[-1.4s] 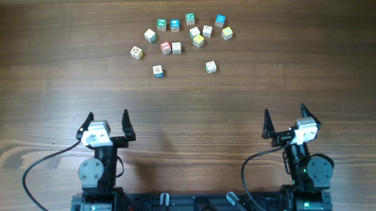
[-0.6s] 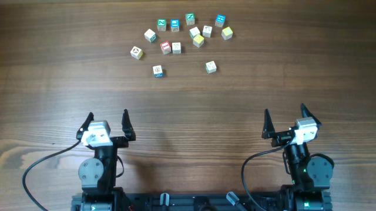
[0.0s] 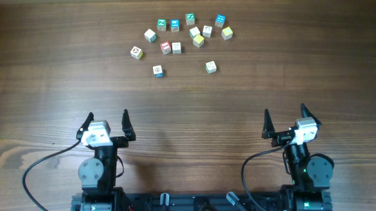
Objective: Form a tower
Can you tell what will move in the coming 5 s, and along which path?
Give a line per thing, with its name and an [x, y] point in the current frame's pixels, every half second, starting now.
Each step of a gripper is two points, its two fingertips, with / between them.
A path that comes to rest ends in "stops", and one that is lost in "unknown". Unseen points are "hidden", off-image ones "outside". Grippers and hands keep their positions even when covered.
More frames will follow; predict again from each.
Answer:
robot's left gripper: [93, 114]/[124, 110] [93, 114]/[124, 110] [93, 114]/[124, 110] [92, 114]/[124, 110] [91, 112]/[123, 110] [91, 116]/[123, 112] [86, 26]/[120, 16] [120, 24]/[131, 18] [144, 57]/[144, 57] [162, 80]/[163, 80] [158, 76]/[160, 75]

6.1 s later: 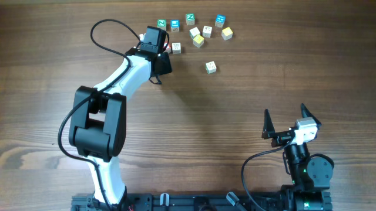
white block with blue side: hidden hidden hidden hidden hidden hidden [160, 88] [178, 97] [185, 100] [183, 101] hidden
robot's left gripper: [154, 68]/[166, 66] [155, 69]/[166, 66] [154, 69]/[164, 67] [155, 69]/[164, 67] [155, 69]/[163, 67] [152, 59]/[157, 58] [151, 84]/[157, 83] [175, 92]/[180, 92] [182, 96]/[188, 96] [180, 99]/[185, 99] [175, 101]/[188, 100]

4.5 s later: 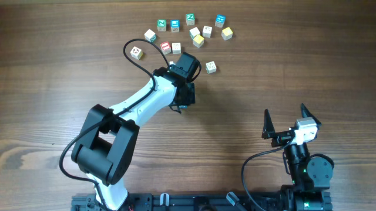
robot's left gripper: [180, 99]/[185, 99] [175, 101]/[188, 101] [178, 101]/[184, 101] [178, 98]/[185, 98] [177, 98]/[185, 97] [168, 99]/[186, 99] [150, 50]/[172, 49] [172, 102]/[190, 103] [177, 100]/[184, 99] [170, 99]/[191, 98] [149, 48]/[165, 44]

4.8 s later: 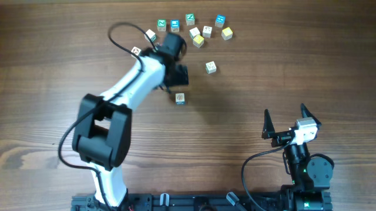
white wooden block: [194, 33] [194, 33] [194, 33] [194, 33] [194, 33] hidden hidden hidden hidden hidden [162, 60]
robot's left gripper: [159, 83]/[182, 80] outside outside [161, 22]/[161, 22] [185, 23]/[199, 21] [187, 32]/[202, 30] [189, 35]/[200, 33] [184, 32]/[196, 30] [187, 31]/[194, 30] [183, 9]/[190, 7] [163, 41]/[171, 40]

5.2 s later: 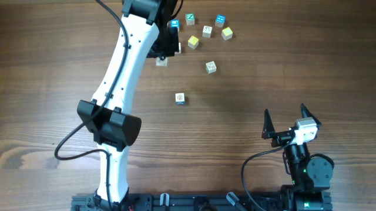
white wooden block: [162, 60] [159, 74] [163, 74] [167, 75] [167, 75] [167, 75] [167, 74] hidden hidden hidden hidden
robot's left gripper: [157, 55]/[167, 54] [155, 70]/[164, 70] [159, 70]/[167, 70] [164, 71]/[172, 70] [163, 74]/[173, 73] [163, 74]/[173, 73] [163, 75]/[171, 74] [155, 70]/[161, 69] [148, 82]/[155, 81] [165, 90]/[171, 89] [175, 96]/[181, 96]

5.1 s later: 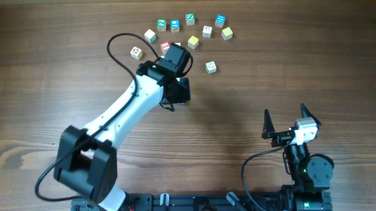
robot's left gripper: [176, 97]/[181, 96] [177, 94]/[183, 94] [178, 94]/[184, 94] [177, 93]/[182, 93] [177, 94]/[182, 94] [177, 94]/[183, 94] [177, 95]/[183, 95] [175, 95]/[185, 95] [168, 91]/[189, 89] [136, 85]/[162, 77] [112, 91]/[136, 78]

